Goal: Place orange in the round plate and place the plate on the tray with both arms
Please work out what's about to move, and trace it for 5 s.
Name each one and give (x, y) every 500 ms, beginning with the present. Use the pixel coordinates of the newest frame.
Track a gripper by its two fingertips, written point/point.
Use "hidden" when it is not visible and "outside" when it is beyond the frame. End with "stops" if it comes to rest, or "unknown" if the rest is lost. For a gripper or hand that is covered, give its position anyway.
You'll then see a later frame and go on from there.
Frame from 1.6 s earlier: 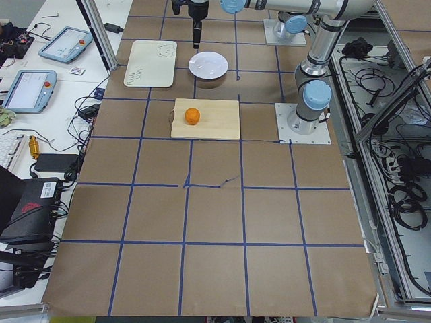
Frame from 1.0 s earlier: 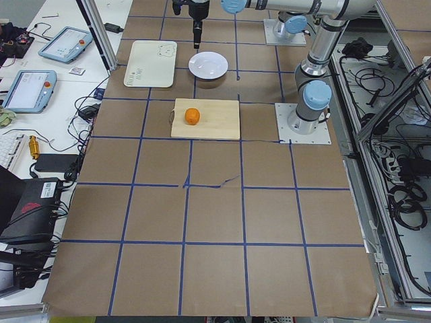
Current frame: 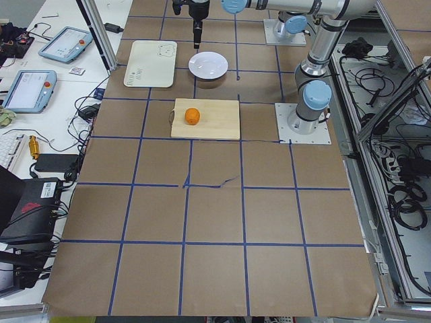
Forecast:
orange: (192, 116) (192, 116) (192, 116) (192, 116) (192, 116) (192, 116) (192, 116) (192, 116) (195, 106) (200, 90) (205, 73)
robot's left gripper: (198, 50)/(197, 36) (198, 50)/(197, 36) (197, 50)/(197, 36) (196, 57)/(196, 43) (195, 88)/(195, 76) (189, 110)/(191, 98) (190, 119)/(194, 107) (192, 121)/(197, 110) (193, 120)/(196, 111) (197, 104)/(199, 95) (206, 79)/(207, 70)

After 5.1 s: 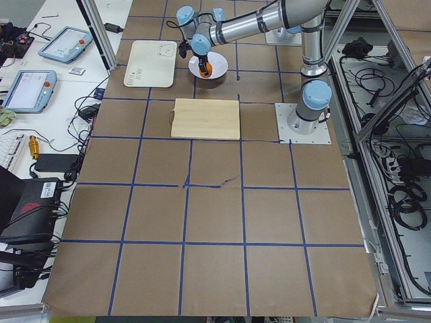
robot's left gripper: (208, 75)/(208, 66) (210, 68)/(210, 59) (210, 66)/(208, 54) (197, 59)/(196, 47) (193, 44)/(192, 30) (195, 41)/(194, 28) (200, 45)/(200, 32) stops
robot's right gripper: outside outside outside (195, 3)/outside (200, 29)/(202, 28) (209, 47)/(210, 47) (209, 54)/(210, 54) (209, 56)/(211, 56) (210, 58)/(212, 59) (210, 60)/(211, 61) (211, 62)/(211, 62)

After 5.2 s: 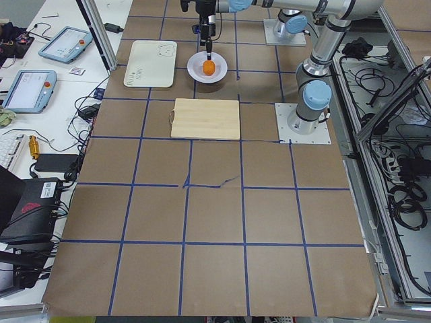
orange: (209, 67) (195, 63) (180, 60) (162, 62) (143, 65) stops
white round plate: (207, 67) (192, 62) (176, 58) (161, 59) (145, 60) (142, 61) stops
robot's right gripper: (209, 61)/(209, 61) (202, 57)/(202, 57) (177, 53)/(178, 53) (153, 54)/(153, 54) (149, 53)/(150, 53) (148, 46)/(155, 48) (152, 30)/(158, 26) (171, 3)/outside outside outside outside

